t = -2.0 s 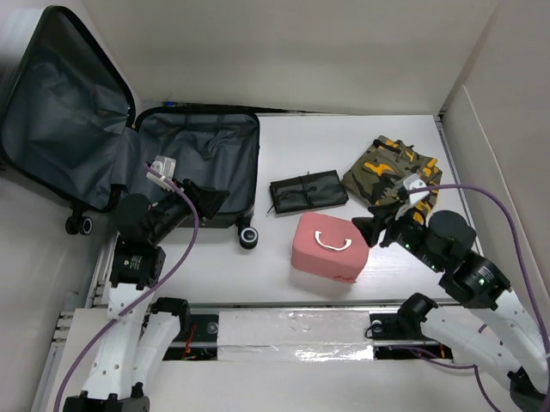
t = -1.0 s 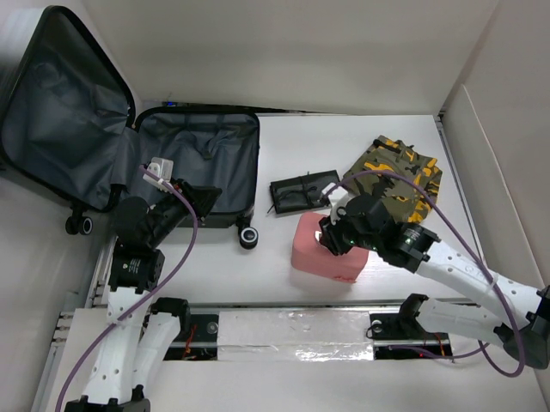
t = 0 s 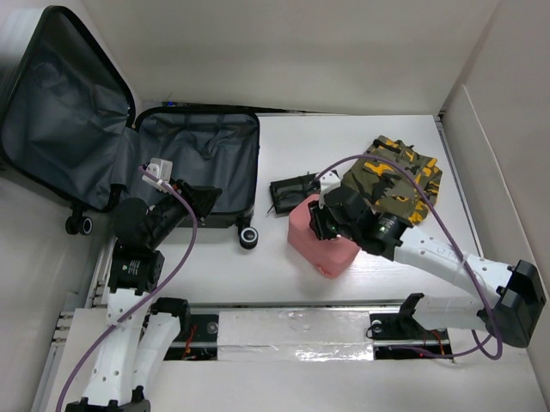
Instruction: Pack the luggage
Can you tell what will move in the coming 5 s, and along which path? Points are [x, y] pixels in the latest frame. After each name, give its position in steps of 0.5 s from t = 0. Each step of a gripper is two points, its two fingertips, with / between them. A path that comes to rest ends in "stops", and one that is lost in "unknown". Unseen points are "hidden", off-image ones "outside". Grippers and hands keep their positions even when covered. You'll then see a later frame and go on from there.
pink case with metal handle: [323, 236] [324, 239] [328, 238] [328, 238] [328, 238] [328, 238] [328, 238] [324, 218] [257, 135] [217, 133] [204, 157]
robot's left gripper: [214, 186]/[221, 188] [214, 186]/[220, 188] [211, 187]/[217, 188] [211, 187]/[218, 188] [212, 187]/[220, 188] [213, 187]/[221, 188] [213, 187]/[220, 189] [213, 187]/[220, 189] [195, 181]/[201, 180] stops
robot's right gripper: [312, 223]/[319, 219] [319, 232]/[320, 231] [322, 221]/[322, 221] [333, 189]/[333, 189] [365, 198]/[377, 198] [318, 226]/[331, 215] [324, 225]/[326, 223] [323, 202]/[324, 201] [250, 105]/[252, 104] [207, 115]/[208, 114] [197, 134]/[198, 133]

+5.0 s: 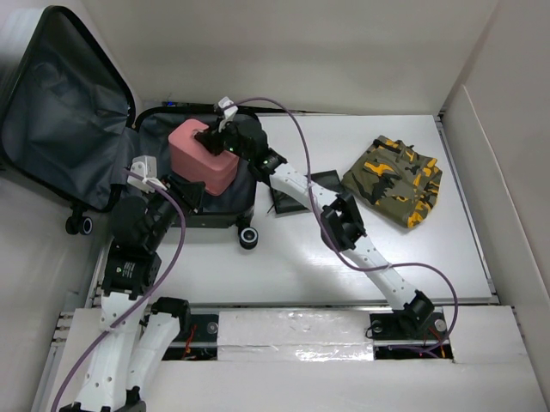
pink case with metal handle: [204, 157] [196, 159] [196, 159] [196, 159] [194, 156] [189, 146] [184, 142] [179, 139] stops
robot's left gripper: [198, 182]/[204, 181] [199, 185]/[209, 182] [193, 174]/[208, 160] [187, 147]/[199, 134] [201, 133]/[204, 130] [191, 119]/[194, 116] [175, 115]/[177, 112] [174, 114]/[175, 105] [168, 115]/[175, 96] [196, 99]/[198, 97] [296, 183]/[313, 178]
robot's right gripper: [197, 134]/[198, 133] [204, 131]/[221, 116] [287, 142]/[288, 142] [302, 176]/[307, 172] [301, 193]/[305, 189] [297, 198]/[301, 194] [293, 203]/[297, 199] [291, 206]/[294, 202] [293, 203]/[296, 200] [316, 187]/[316, 187] [365, 175]/[365, 175]

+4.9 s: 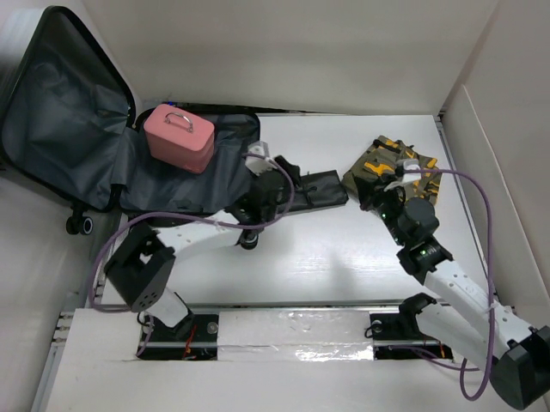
black roll-up pouch: [308, 191] [308, 191] [308, 191] [308, 191] [286, 174] [263, 157] [240, 140] [233, 139] [227, 138] [227, 149] [236, 158]
robot's left gripper: [284, 171]/[297, 167] [310, 184]/[326, 183] [310, 193]/[325, 203] [311, 197]/[323, 208] [315, 194]/[318, 196] [292, 139]/[296, 140] [228, 129]/[231, 128] [221, 131]/[224, 129] [221, 120]/[224, 119] [218, 141]/[222, 140] [231, 147]/[238, 147]
robot's right gripper: [355, 175]/[355, 175] [372, 174]/[375, 174] [377, 175]/[379, 174] [373, 176]/[375, 176] [371, 177]/[374, 176] [388, 176]/[390, 176] [380, 178]/[383, 178] [373, 178]/[376, 178] [370, 179]/[373, 179] [367, 180]/[371, 179] [365, 181]/[368, 180]

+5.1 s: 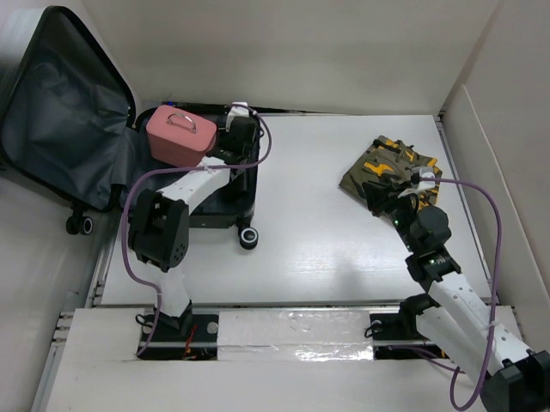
folded green and orange camouflage garment: [394, 180] [394, 180] [394, 180] [394, 180] [366, 173] [348, 178] [350, 179] [352, 178] [341, 173] [282, 160] [229, 151]
robot's left gripper: [227, 147]/[239, 147] [258, 145]/[262, 145] [332, 197]/[334, 197] [330, 213]/[335, 214] [323, 210]/[336, 215] [307, 202]/[324, 201] [306, 202]/[326, 194] [318, 191]/[333, 183] [319, 177]/[322, 176] [299, 130]/[302, 130] [198, 129]/[201, 128]
robot's right gripper: [364, 181]/[367, 181] [365, 181]/[365, 181] [383, 185]/[402, 192] [423, 206]/[429, 214] [379, 197]/[379, 197] [343, 207]/[357, 217] [361, 200]/[382, 203] [363, 198]/[385, 198] [359, 197]/[380, 193] [355, 190]/[376, 186] [354, 190]/[376, 185]

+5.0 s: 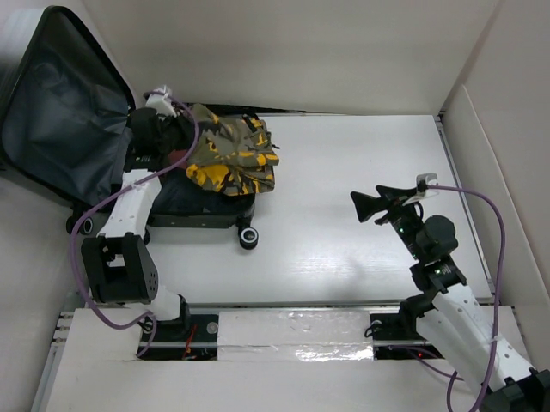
folded green and orange camouflage garment: [229, 151] [208, 165] [192, 175] [191, 176] [191, 177] [191, 178] [191, 178] [191, 178] hidden hidden hidden
wheeled suitcase with astronaut print: [127, 137] [127, 137] [127, 137] [127, 137] [127, 137] [127, 137] [133, 138] [164, 143] [192, 160] stops
robot's left gripper: [197, 129]/[200, 129] [172, 154]/[175, 153] [144, 177]/[157, 172] [124, 144]/[133, 138] [66, 187]/[76, 173] [45, 201]/[58, 184] [37, 181]/[40, 177] [135, 172]/[140, 169] [185, 195]/[209, 201] [170, 86]/[173, 85] [90, 120]/[93, 118]
robot's right gripper: [354, 190]/[376, 185] [354, 191]/[377, 185] [352, 191]/[375, 186] [358, 191]/[360, 190] [346, 197]/[346, 196] [338, 199]/[340, 198] [335, 199]/[337, 198] [333, 199]/[336, 198] [328, 204]/[328, 204] [328, 198]/[328, 198] [322, 199]/[322, 199]

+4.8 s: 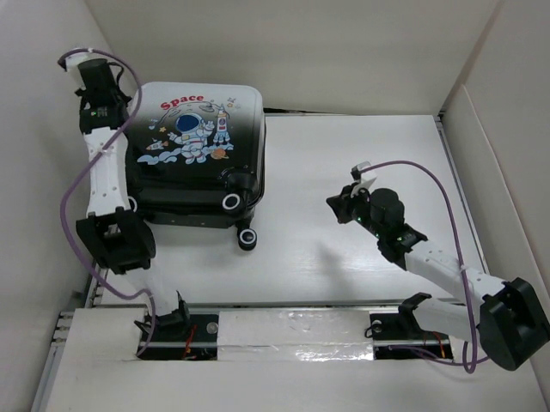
wheeled suitcase with astronaut print: [192, 160] [193, 160] [233, 169] [270, 179] [276, 182] [277, 185] [275, 186] [272, 187] [274, 180] [279, 168] [287, 162]
robot's left gripper: [111, 101]/[113, 99] [111, 139]/[114, 137] [158, 154]/[160, 153] [197, 181]/[199, 180] [194, 229]/[219, 216] [214, 136]/[219, 133] [188, 91]/[190, 89] [209, 152]/[210, 151] [201, 196]/[202, 194] [220, 214]/[226, 210] [228, 206]/[235, 201]
robot's right gripper: [327, 198]/[327, 198] [310, 192]/[310, 192] [331, 161]/[336, 161] [335, 156]/[339, 156] [317, 110]/[327, 109] [366, 133]/[366, 133] [359, 220]/[359, 220] [340, 203]/[340, 203] [334, 155]/[334, 155] [307, 116]/[324, 112] [340, 190]/[340, 190]

